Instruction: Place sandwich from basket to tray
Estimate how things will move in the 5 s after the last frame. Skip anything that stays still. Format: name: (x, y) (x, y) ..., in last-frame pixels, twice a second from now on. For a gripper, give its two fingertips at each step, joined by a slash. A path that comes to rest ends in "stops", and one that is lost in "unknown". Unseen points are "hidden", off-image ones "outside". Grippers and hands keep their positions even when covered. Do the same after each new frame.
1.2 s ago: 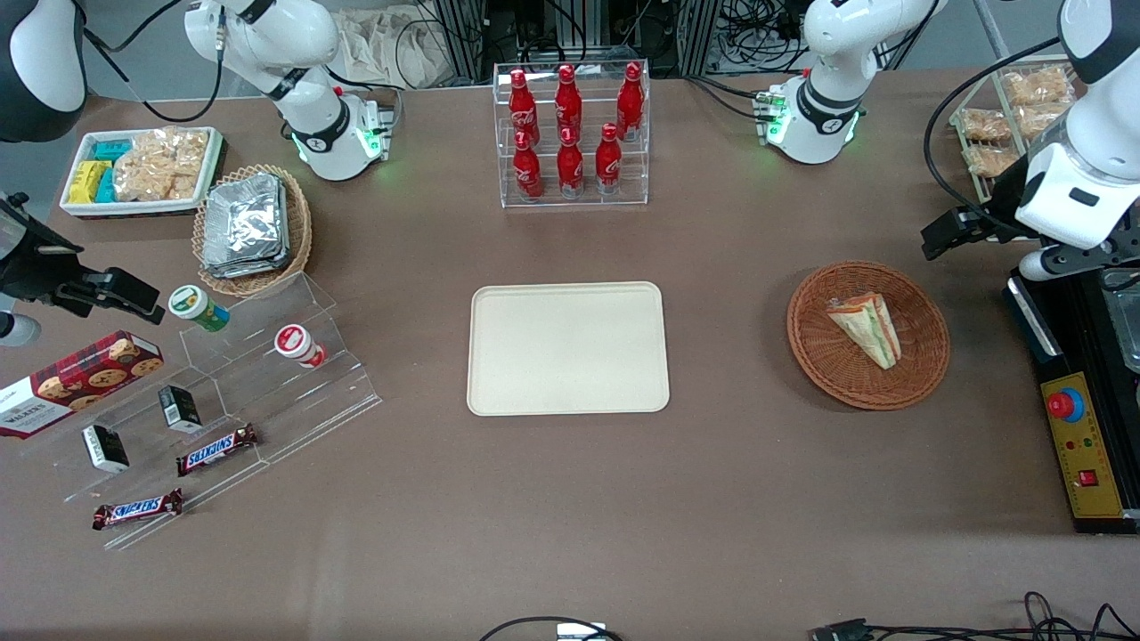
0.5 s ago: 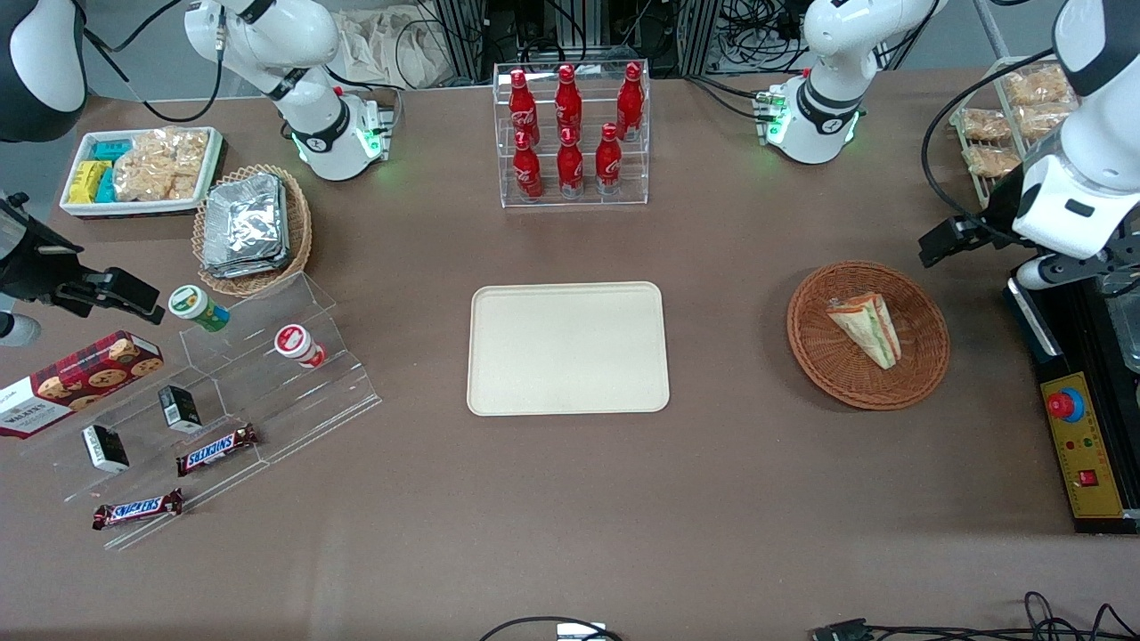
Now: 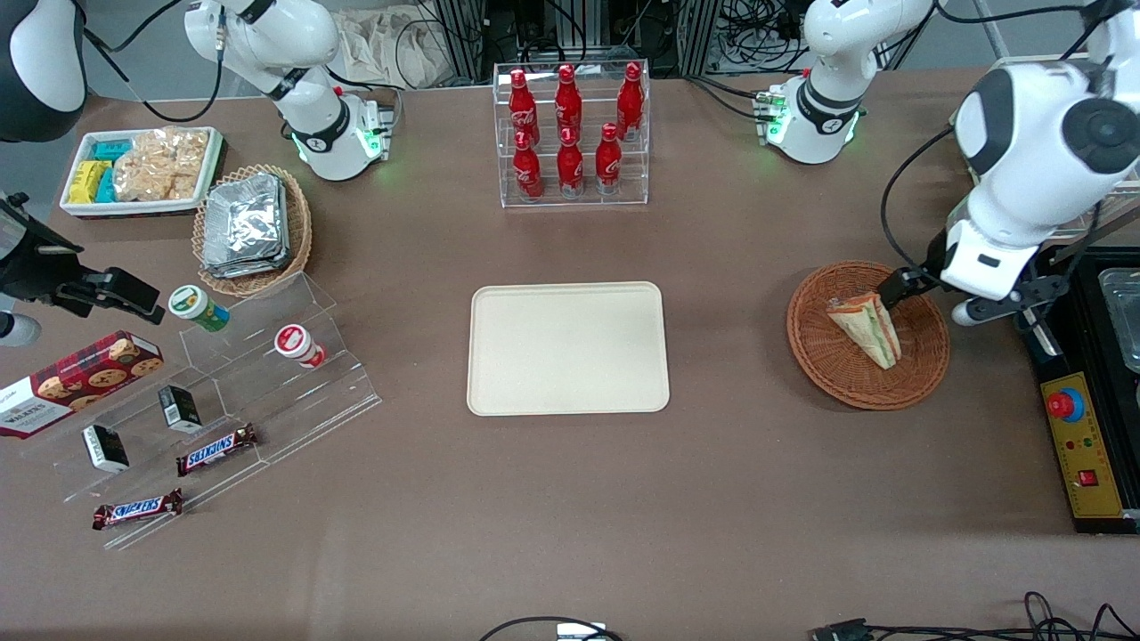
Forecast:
wrapped triangular sandwich: (867, 328) (867, 328) (867, 328) (867, 329) (870, 329) (908, 297) (874, 272) (748, 286) (668, 299) hidden (631, 351)
gripper: (886, 305)/(939, 288) (854, 324)/(900, 309) (859, 330)/(903, 317) (854, 334)/(891, 322) (866, 335)/(881, 330) (912, 299)/(922, 295) (894, 264)/(907, 262) (702, 248)/(717, 252) (638, 299)/(652, 302) (619, 332)/(632, 334) (628, 340)/(641, 342)

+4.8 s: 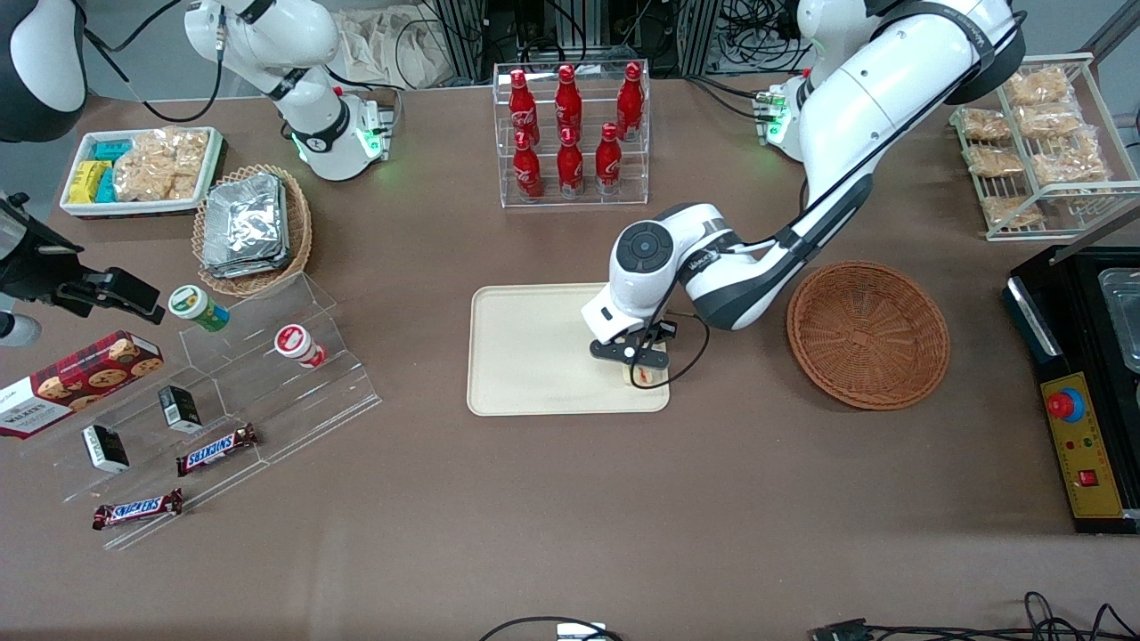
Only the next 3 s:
gripper: (628, 340)/(640, 342) (620, 339)/(647, 344) (612, 340)/(660, 347) (636, 331)/(694, 327) (760, 328)/(827, 313) (835, 326)/(902, 311) (902, 295)/(969, 280)

